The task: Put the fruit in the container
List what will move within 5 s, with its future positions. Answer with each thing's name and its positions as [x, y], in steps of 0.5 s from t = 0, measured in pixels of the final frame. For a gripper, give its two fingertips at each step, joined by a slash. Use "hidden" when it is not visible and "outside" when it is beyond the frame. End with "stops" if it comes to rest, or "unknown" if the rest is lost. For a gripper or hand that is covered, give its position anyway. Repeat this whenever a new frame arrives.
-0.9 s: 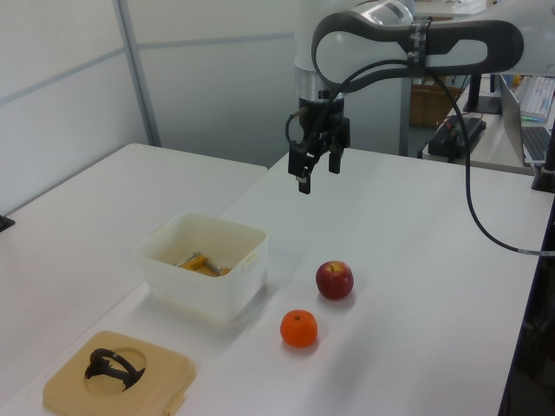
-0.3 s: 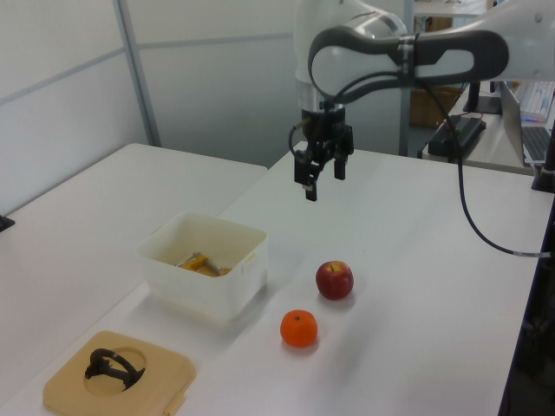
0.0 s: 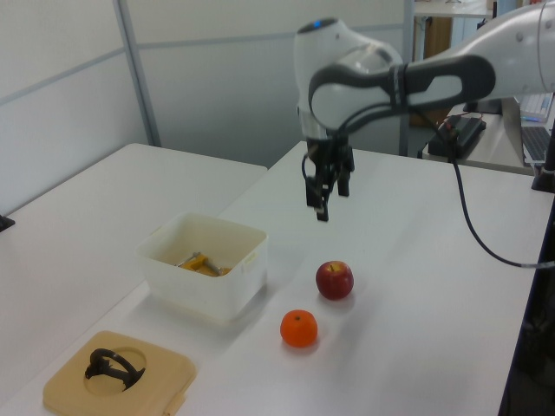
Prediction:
red apple: [335, 280] [335, 280] [334, 280] [310, 239] [257, 196] [233, 257] [235, 263] stops
orange: [299, 328] [299, 328] [299, 328] [299, 328] [299, 328] [299, 328] [299, 328] [299, 328] [299, 328] [294, 328] [264, 273]
gripper: [343, 196]/[323, 219] [351, 249]/[337, 276] [350, 272]/[339, 296] [327, 237]/[315, 259] [274, 194]/[258, 215] [249, 219]/[223, 240] [282, 229]/[257, 254] [314, 273]/[295, 304] [310, 303]/[293, 335] [304, 317]/[291, 344] [276, 253]/[259, 276]

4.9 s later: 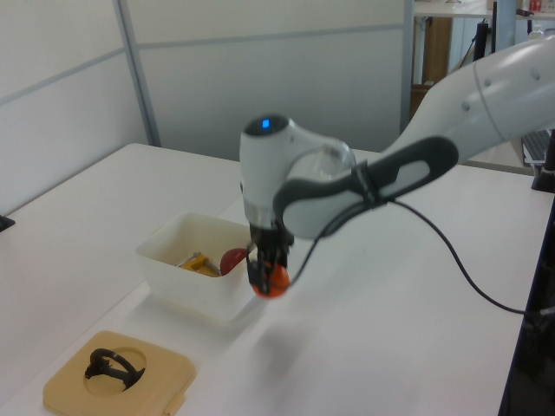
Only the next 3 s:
orange: [271, 281] [240, 242] [218, 248] [212, 284] hidden hidden hidden
gripper: [282, 273]/[267, 297] [250, 209]/[232, 230] [237, 210]/[217, 233] [270, 213]/[246, 239] [318, 205]/[293, 232] [331, 186]/[304, 208] [329, 178]/[303, 200]

